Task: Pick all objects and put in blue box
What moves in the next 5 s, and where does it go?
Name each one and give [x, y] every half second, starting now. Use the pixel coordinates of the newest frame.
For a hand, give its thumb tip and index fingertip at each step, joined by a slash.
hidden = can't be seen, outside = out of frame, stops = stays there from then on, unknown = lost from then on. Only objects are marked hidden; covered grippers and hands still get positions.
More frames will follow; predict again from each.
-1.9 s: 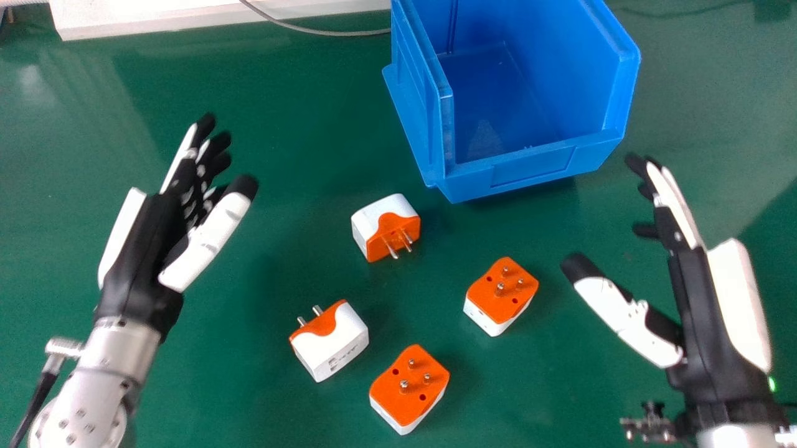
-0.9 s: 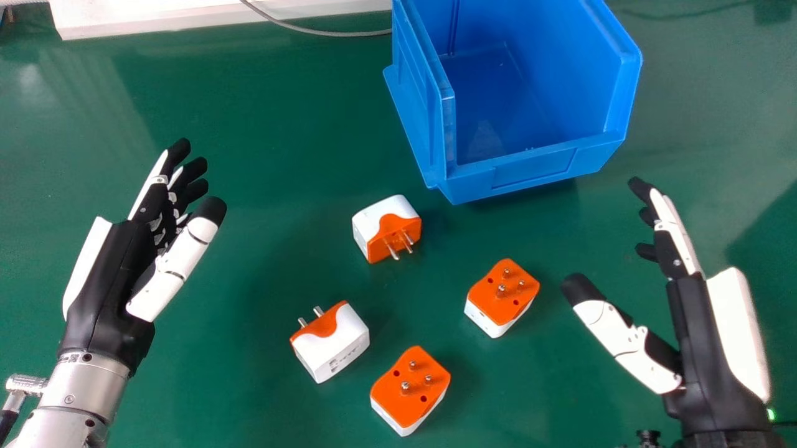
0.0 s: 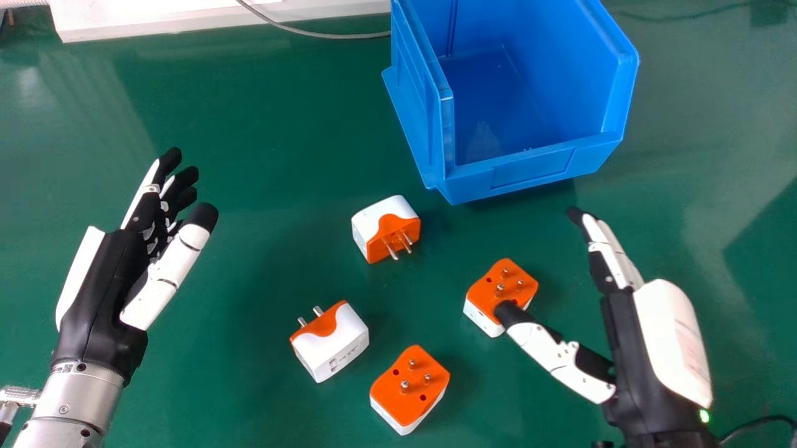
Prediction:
left robot hand: [208, 210]/[176, 153] [209, 209]/[181, 151] [212, 205]/[184, 147] [210, 204]/[184, 146] [208, 203]/[184, 146] [207, 203]/[182, 144] [204, 202]/[181, 143] [203, 200]/[179, 143] [206, 195]/[181, 139] [208, 189]/[184, 130] [209, 186]/[185, 129]
right robot hand: [502, 310]/[572, 212] [478, 311]/[548, 223] [472, 326]/[543, 234] [473, 337]/[539, 243] [470, 336]/[534, 243] [464, 330]/[528, 236] [460, 327]/[524, 235] [463, 332]/[514, 245] [464, 332]/[506, 245] [467, 332]/[501, 245] [473, 331]/[500, 245]

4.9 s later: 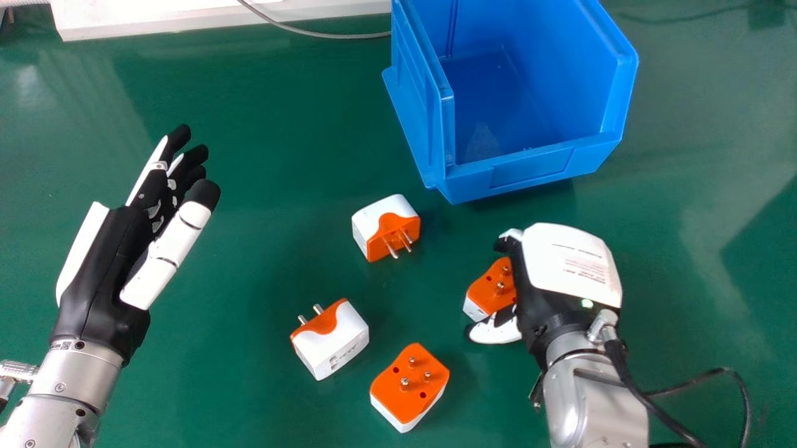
orange and white plug adapter: [499, 294] [507, 284] [504, 289] [512, 299] [530, 285] [550, 218] [555, 131] [555, 43] [532, 22] [527, 27] [519, 51]
right robot hand: [470, 332]/[498, 245] [489, 324]/[506, 245] [488, 332]/[504, 250] [493, 343]/[516, 262] [505, 332]/[539, 247] [519, 267]/[563, 174] [525, 183]/[570, 94] [529, 98]/[572, 16] [518, 70]/[544, 0] [522, 75]/[536, 0] [516, 97]/[527, 9]

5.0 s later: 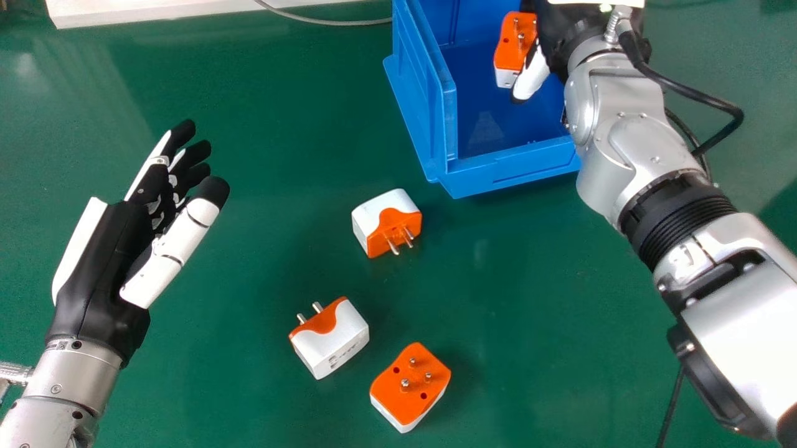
orange and white plug adapter: [519, 51] [499, 57] [501, 54] [482, 40] [480, 37] [483, 39] [481, 44] [477, 47] stops
left robot hand: [219, 184]/[191, 124] [227, 187]/[197, 129] [228, 188]/[198, 130] [229, 186]/[199, 130] [232, 183]/[203, 129] [235, 180]/[207, 127] [235, 177]/[206, 124] stops
right robot hand: [516, 97]/[527, 9] [497, 103]/[506, 15] [503, 97]/[505, 12] [505, 90]/[507, 2] [504, 84]/[525, 0] [502, 103]/[544, 12] [502, 222]/[558, 74] [498, 299]/[554, 158] [470, 356]/[519, 218] [450, 394]/[503, 253] [440, 423]/[504, 277]

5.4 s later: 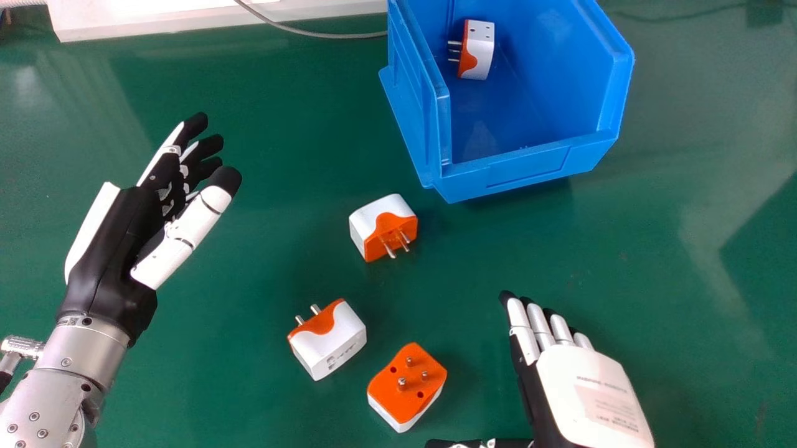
left robot hand: [230, 174]/[202, 118] [230, 176]/[202, 123] [231, 175]/[202, 121] [232, 172]/[202, 119] [232, 171]/[203, 117] [234, 170]/[202, 116] [233, 166]/[201, 113] [232, 163]/[201, 111] [231, 160]/[202, 109] stops
right robot hand: [431, 445]/[506, 296] [445, 442]/[507, 307] [415, 426]/[460, 298] [397, 428]/[430, 296] [393, 435]/[418, 301] [386, 442]/[403, 309] [390, 447]/[383, 331] [398, 447]/[376, 351] [396, 447]/[382, 354] [393, 441]/[385, 351] [393, 430]/[383, 348]

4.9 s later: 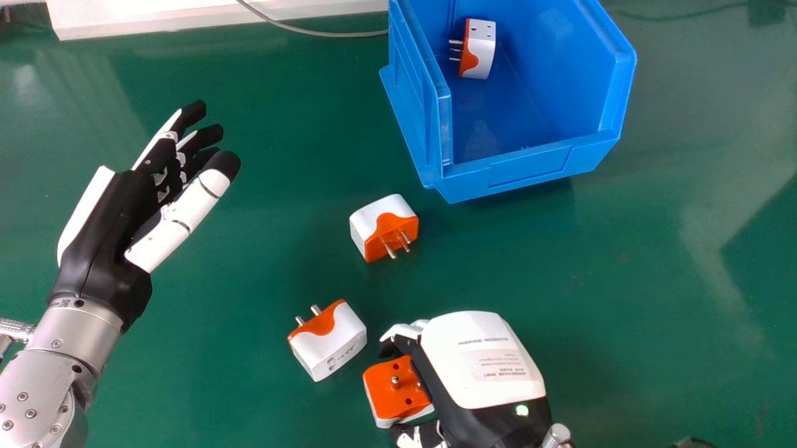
orange and white plug adapter: [402, 388] [403, 386] [411, 395] [424, 389] [444, 364] [469, 319] [498, 271] [540, 213] [569, 128] [567, 67] [538, 33]
right robot hand: [394, 432]/[384, 348] [390, 424]/[379, 348] [399, 435]/[389, 357] [411, 429]/[405, 351] [426, 404]/[429, 326] [443, 359]/[457, 280] [466, 310]/[488, 230] [506, 253]/[532, 169] [530, 169]/[559, 85] [529, 108]/[561, 23] [509, 74]/[543, 2]

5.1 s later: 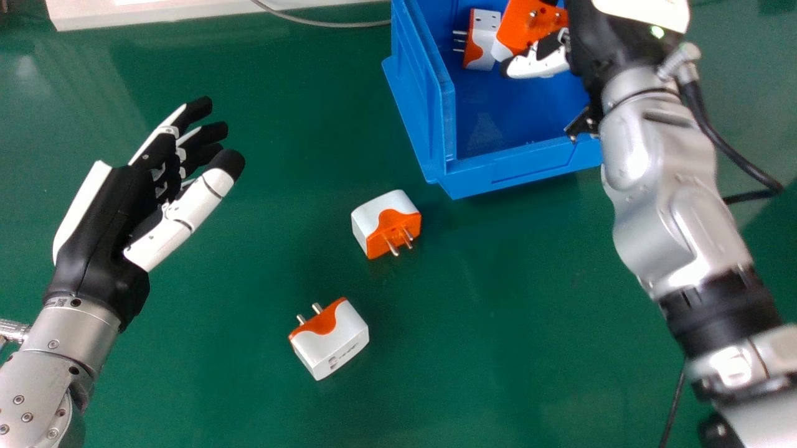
orange and white plug adapter: [530, 27] [528, 33] [526, 46] [523, 63] [524, 88] [520, 87] [515, 85] [512, 86] stops
left robot hand: [235, 157]/[207, 103] [238, 161]/[211, 108] [244, 160]/[217, 107] [249, 157]/[222, 103] [254, 153]/[227, 101] [256, 154]/[229, 102] [258, 154]/[231, 104] [261, 154]/[233, 103] [262, 159]/[235, 106] [258, 175]/[234, 117] [257, 184]/[233, 123]
right robot hand: [504, 68]/[538, 0] [512, 70]/[530, 1] [510, 79]/[523, 5] [505, 85]/[518, 7] [502, 86]/[519, 0] [495, 90]/[523, 0] [487, 93]/[528, 0] [489, 141]/[539, 6] [482, 210]/[529, 40] [451, 265]/[477, 109] [432, 299]/[446, 151]

